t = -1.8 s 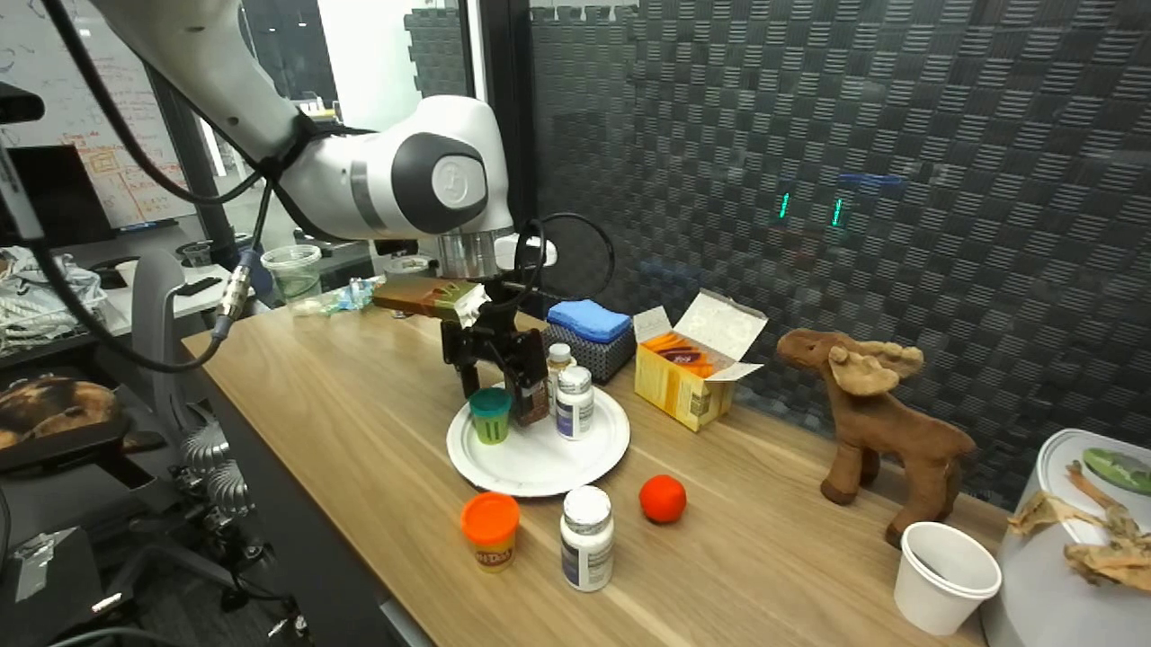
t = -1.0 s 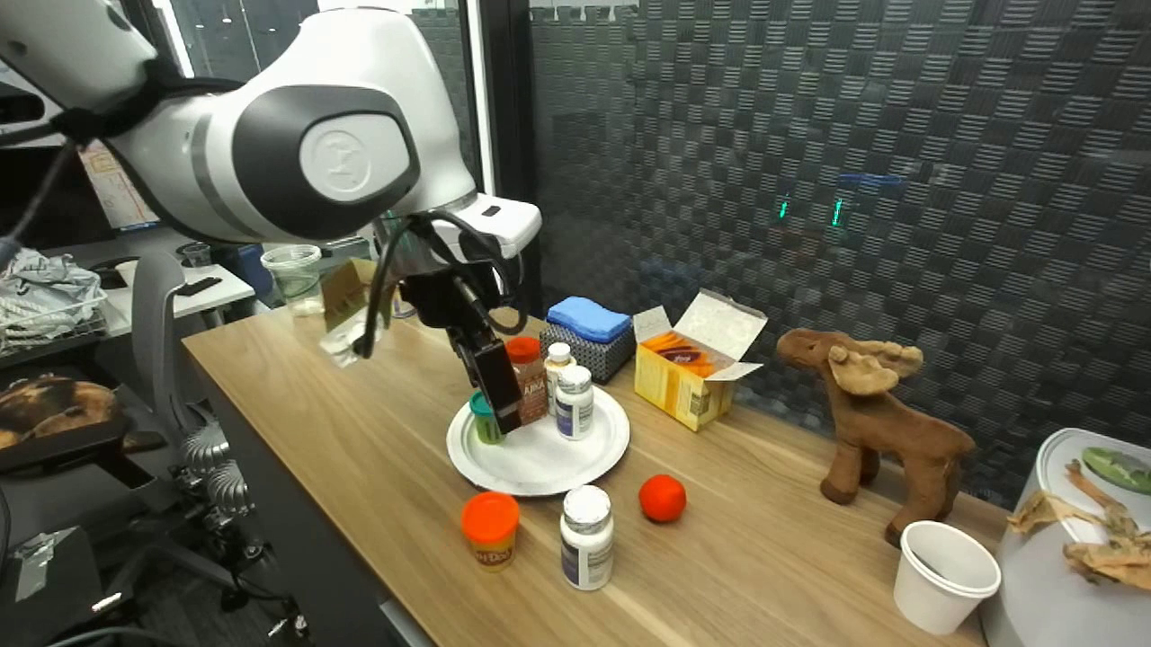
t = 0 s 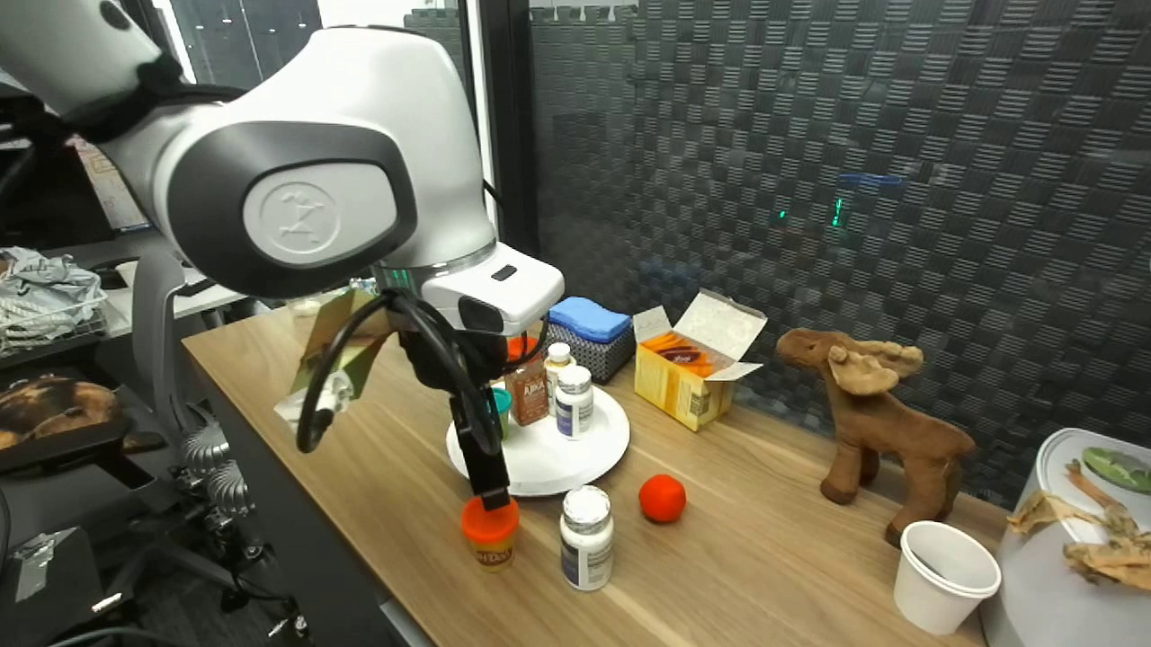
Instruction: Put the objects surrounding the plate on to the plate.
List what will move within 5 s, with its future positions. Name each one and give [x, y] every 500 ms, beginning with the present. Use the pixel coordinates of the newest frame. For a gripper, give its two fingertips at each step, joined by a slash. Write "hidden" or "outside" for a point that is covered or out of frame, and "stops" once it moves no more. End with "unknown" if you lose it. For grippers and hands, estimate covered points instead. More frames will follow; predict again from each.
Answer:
orange-lidded Play-Doh tub: [491, 530] [491, 530] [491, 530] [491, 530] [493, 527] [517, 451] [551, 398] [567, 393] [569, 413] [571, 428] [574, 433]
gripper: [497, 502]/[482, 437] [500, 526]/[487, 459] [489, 550]/[479, 481] [492, 551]/[484, 499] [492, 544]/[486, 505] [521, 474]/[505, 448] [565, 380]/[540, 368] [585, 408]/[553, 399] [591, 427]/[555, 418] [594, 427]/[556, 420] [613, 420]/[546, 408]

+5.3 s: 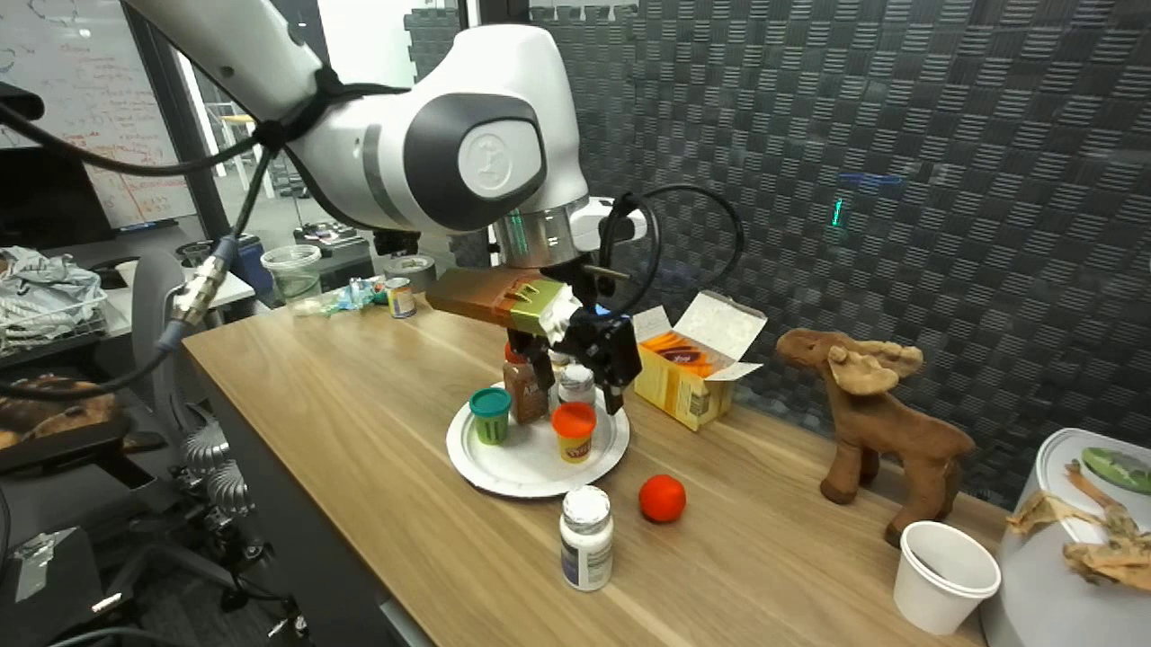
white pill bottle: [586, 537] [586, 537] [586, 537] [586, 537] [586, 537] [584, 536] [583, 536] [572, 501] [554, 443] [544, 402] [543, 396]
gripper: [614, 410]/[550, 390] [571, 424]/[524, 380] [563, 461]/[536, 404] [583, 490]/[566, 428] [575, 527]/[562, 458] [584, 546]/[573, 475] [582, 533]/[577, 497] [573, 520]/[570, 485] [548, 436]/[541, 413] [540, 388]/[529, 371] [540, 385]/[528, 369]

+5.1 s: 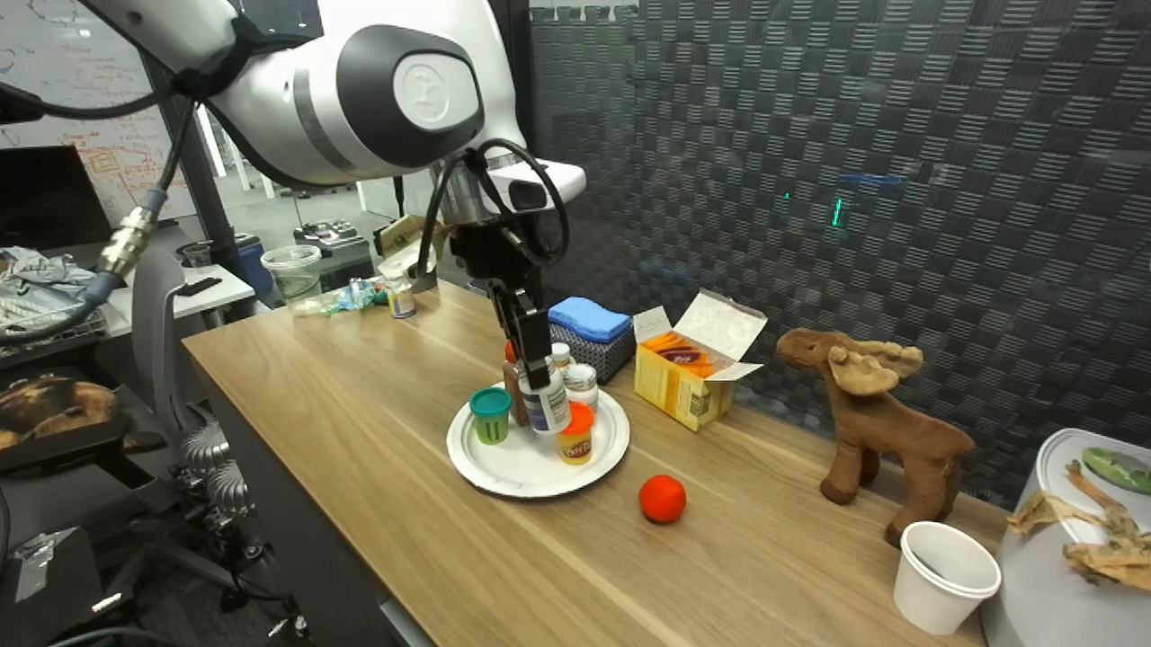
white pill bottle: [543, 395] [536, 391] [517, 405] [517, 415] [533, 429] [539, 439] stops
gripper: [541, 385]/[529, 369] [537, 381]/[526, 363] [510, 394]/[501, 376] [510, 406]/[501, 386] [532, 419]/[521, 399] [541, 433]/[528, 411] [567, 425]/[536, 384] [599, 408]/[574, 359] [628, 433]/[615, 380] [643, 488]/[640, 433] [652, 518]/[657, 461]

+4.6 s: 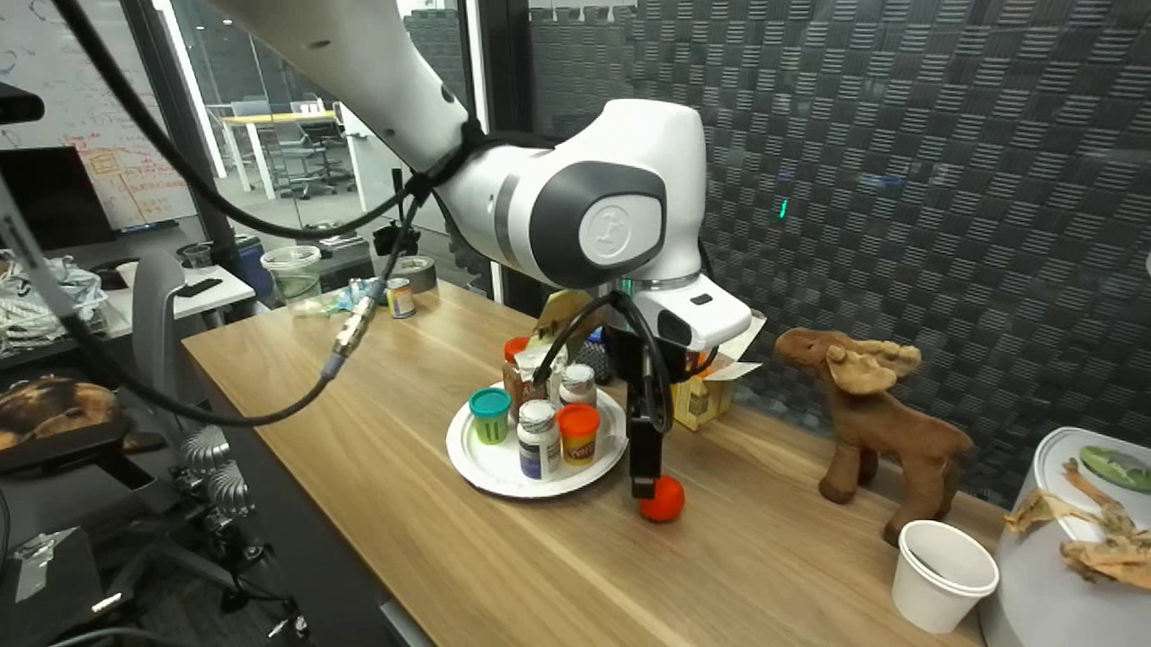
red toy tomato: [662, 498] [666, 494] [670, 490] [655, 468] [602, 412] [548, 355] [527, 333] [532, 343] [522, 356] hidden hidden
gripper: [645, 497]/[643, 441] [654, 520]/[659, 463] [651, 519]/[655, 485] [668, 495]/[674, 464] [605, 410]/[608, 384] [530, 348]/[528, 330] [531, 344]/[529, 326] [526, 362]/[525, 341] [516, 373]/[516, 346] [514, 369]/[514, 330] [501, 353]/[493, 320]

